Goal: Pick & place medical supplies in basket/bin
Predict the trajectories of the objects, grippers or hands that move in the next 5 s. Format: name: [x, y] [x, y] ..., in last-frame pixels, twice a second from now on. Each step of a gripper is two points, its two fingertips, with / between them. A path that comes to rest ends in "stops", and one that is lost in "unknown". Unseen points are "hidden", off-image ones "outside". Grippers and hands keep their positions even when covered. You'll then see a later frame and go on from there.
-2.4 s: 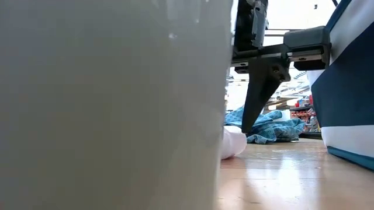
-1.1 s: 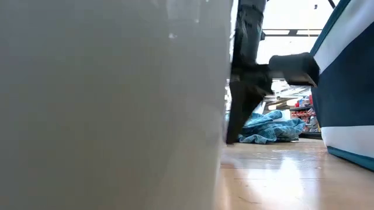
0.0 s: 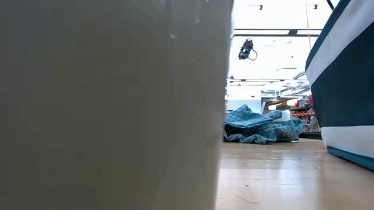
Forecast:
black robot gripper: outside outside outside outside [167, 58]/[152, 58] [171, 90]/[154, 90] [172, 96]/[155, 96] [172, 96]/[155, 96] [172, 96]/[155, 96] [177, 87]/[160, 85] [183, 81]/[166, 78]

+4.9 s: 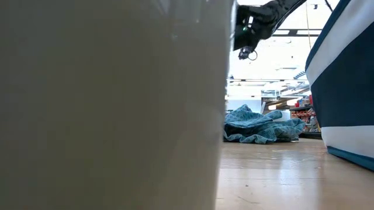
black robot gripper: [181, 79]/[164, 76] [192, 91]/[174, 86] [196, 96]/[178, 90] [196, 96]/[178, 90] [196, 96]/[178, 90] [195, 96]/[178, 90] [195, 95]/[177, 89] [191, 84]/[176, 77] [193, 85]/[178, 78] [196, 90]/[181, 82] [199, 94]/[184, 85]

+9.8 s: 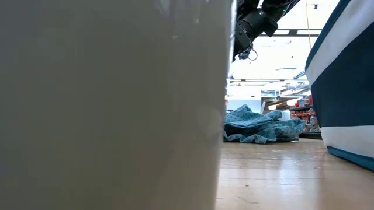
black robot gripper: [195, 92]/[181, 83] [198, 93]/[182, 84] [201, 95]/[183, 85] [205, 96]/[184, 86] [202, 115]/[176, 103] [199, 133]/[168, 119] [193, 140]/[163, 126] [186, 144]/[158, 131] [175, 124]/[152, 113] [161, 78]/[144, 67] [153, 68]/[138, 58]

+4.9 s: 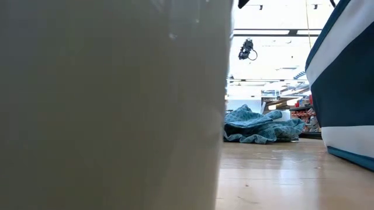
black robot gripper: [152, 64]/[137, 55] [155, 82]/[140, 70] [157, 84]/[143, 72] [154, 76]/[140, 65] [155, 76]/[139, 64] [161, 90]/[145, 79] [169, 103]/[151, 91] [177, 105]/[159, 93] [178, 105]/[161, 93] [182, 104]/[165, 93] [184, 105]/[167, 93]

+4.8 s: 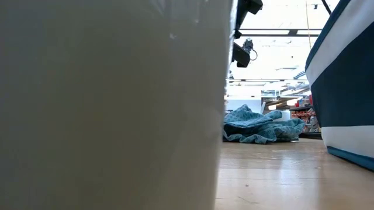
black robot gripper: [184, 105]/[167, 93] [184, 105]/[167, 93] [185, 105]/[168, 93] [187, 105]/[169, 93] [190, 104]/[173, 92] [193, 103]/[175, 91] [195, 102]/[177, 90] [200, 103]/[180, 92] [207, 108]/[183, 96] [207, 114]/[182, 103] [210, 116]/[186, 104]

